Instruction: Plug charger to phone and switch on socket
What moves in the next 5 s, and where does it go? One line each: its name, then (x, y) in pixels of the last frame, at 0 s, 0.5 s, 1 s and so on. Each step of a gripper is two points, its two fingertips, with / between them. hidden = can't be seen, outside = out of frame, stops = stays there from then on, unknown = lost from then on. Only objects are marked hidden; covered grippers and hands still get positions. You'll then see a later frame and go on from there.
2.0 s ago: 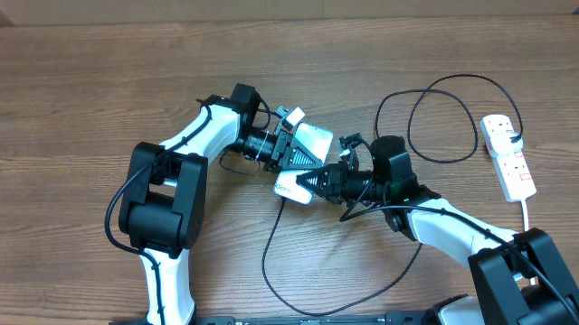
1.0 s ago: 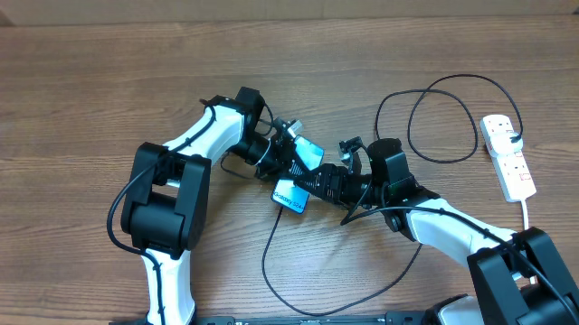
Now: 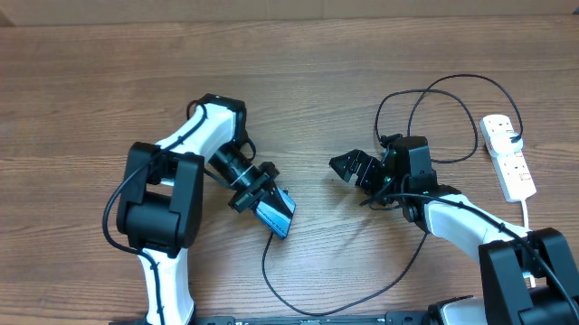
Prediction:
blue-screen smartphone: (273, 209) (297, 234) (314, 252) (323, 262) (328, 266) (331, 264) stops
robot's left gripper: (288, 219)/(288, 218) (310, 244)/(310, 244) (320, 262)/(320, 262) (329, 273)/(330, 273) (331, 277)/(332, 276) (335, 276)/(335, 276) (341, 274)/(341, 273) stops

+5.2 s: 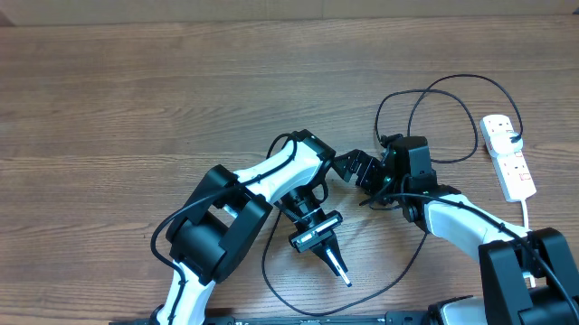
blue-screen smartphone: (335, 264) (339, 256) (308, 204) (259, 159) (256, 159) (246, 159) (238, 159) (238, 159) (239, 160) (239, 165) (239, 166)
robot's left gripper: (342, 273)/(343, 273) (352, 265)/(352, 265) (347, 215)/(347, 215) (271, 160)/(271, 159) (265, 160)/(265, 160) (247, 162)/(247, 162) (243, 162)/(243, 161) (243, 161)/(243, 161) (244, 163)/(245, 163) (246, 167)/(246, 167) (247, 169)/(247, 168)
robot's right gripper: (333, 163)/(358, 180) (333, 167)/(358, 184) (336, 163)/(361, 182) (337, 166)/(357, 181) (317, 194)/(317, 194) (294, 202)/(294, 202) (289, 203)/(289, 203) (289, 205)/(289, 205) (278, 200)/(278, 200) (290, 201)/(290, 201) (284, 202)/(284, 202)

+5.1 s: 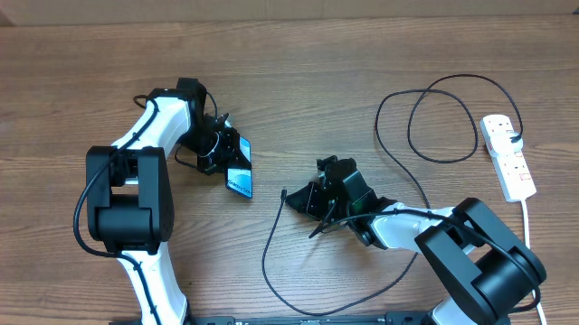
blue-screen smartphone: (239, 166) (239, 166) (239, 165) (242, 164) (219, 151) (215, 146) (212, 145) (212, 149) (211, 153) (214, 145) (213, 138)
black charger cable plug: (283, 195) (283, 195) (281, 194) (279, 193) (280, 192) hidden hidden hidden hidden hidden (296, 175)
robot's left gripper: (247, 169)/(247, 168) (247, 169)/(247, 168) (247, 168)/(248, 168) (250, 167)/(251, 167) (232, 152)/(232, 152) (226, 142)/(226, 141) (226, 144)/(226, 144) (226, 146)/(226, 145) (224, 153)/(224, 153) (227, 143)/(227, 143) (228, 132)/(228, 132)
robot's right gripper: (288, 201)/(288, 201) (284, 201)/(285, 201) (283, 200)/(283, 200) (273, 199)/(279, 199) (255, 162)/(293, 162) (279, 186)/(291, 186) (274, 192)/(281, 193) (278, 193)/(284, 193) (284, 193)/(284, 193) (295, 191)/(295, 191) (297, 180)/(297, 180)

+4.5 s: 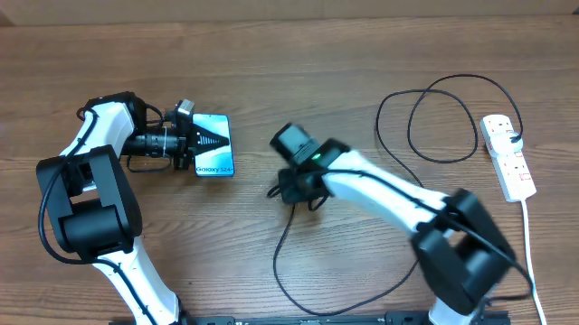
blue-screen smartphone: (214, 145) (213, 138) (208, 135) (213, 135) (215, 133) (215, 130) (215, 128) stops
black charger cable plug: hidden (296, 175) (287, 193) (279, 194) (257, 197) (251, 187) (242, 186) (232, 182) (225, 180) stops
robot's left gripper: (227, 143)/(227, 143) (228, 132)/(228, 132) (225, 129)/(225, 129) (230, 130)/(230, 130) (233, 127)/(233, 127) (233, 125)/(233, 124) (232, 122)/(232, 122) stops
robot's right gripper: (295, 191)/(295, 191) (297, 180)/(297, 180) (289, 198)/(289, 198) (282, 200)/(282, 200) (262, 203)/(262, 203) (255, 194)/(255, 194) (246, 196)/(246, 196) (237, 187)/(237, 187) (228, 186)/(228, 186) stops

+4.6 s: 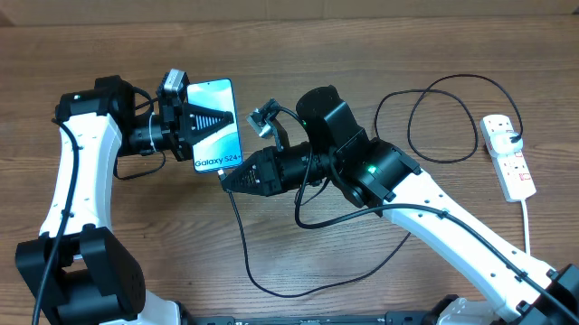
blue-screen smartphone: (214, 125) (214, 125) (214, 125) (214, 125) (216, 126) (219, 131) (229, 139) (230, 141) (231, 141) (233, 143) (235, 144)
black charger cable plug: (223, 179) (222, 178) (221, 177) (221, 176) (222, 177) (224, 181) (231, 190) (231, 191) (232, 192) stops
robot's left gripper: (232, 119)/(232, 119) (232, 119)/(232, 119) (231, 119)/(231, 118) (232, 120)/(232, 119) (235, 122)/(235, 122) (238, 128)/(238, 128) (247, 137)/(248, 137) (247, 139)/(247, 139) (247, 140)/(247, 140) (252, 142)/(252, 142) (253, 143)/(253, 143)
robot's right gripper: (228, 185)/(228, 185) (226, 183)/(226, 183) (225, 180)/(225, 180) (225, 179)/(225, 179) (225, 178)/(225, 178) (216, 175)/(234, 179) (249, 159)/(283, 169) (281, 158)/(317, 165) (296, 158)/(330, 162) (292, 164)/(324, 166) (289, 168)/(318, 170)

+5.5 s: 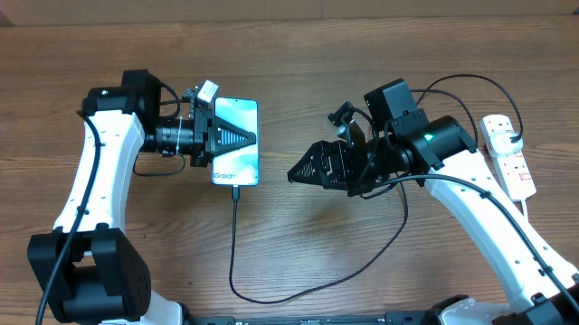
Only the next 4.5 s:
blue-screen smartphone: (235, 142) (236, 139) (237, 132) (236, 127) (236, 123) (235, 121) (235, 120) (236, 120) (241, 127) (247, 136)
black charger cable plug: (235, 192) (236, 190) (237, 183) (237, 179) (237, 175) (237, 173) (236, 172) (235, 172) (239, 178) (244, 186)
robot's left gripper: (253, 140)/(253, 140) (253, 137)/(253, 137) (254, 128)/(254, 128) (254, 123)/(254, 122) (254, 118)/(254, 118) (254, 118)/(254, 118) (254, 117)/(254, 117) (256, 118)/(256, 118) (256, 118)/(256, 118) (266, 135)/(266, 135)
robot's right gripper: (293, 178)/(323, 183) (254, 198)/(281, 192) (237, 190)/(252, 189) (237, 186)/(245, 186) (236, 184)/(242, 183) (235, 182)/(238, 182) (236, 181)/(236, 181) (235, 180)/(235, 180) (236, 178)/(237, 178) (250, 157)/(276, 164)

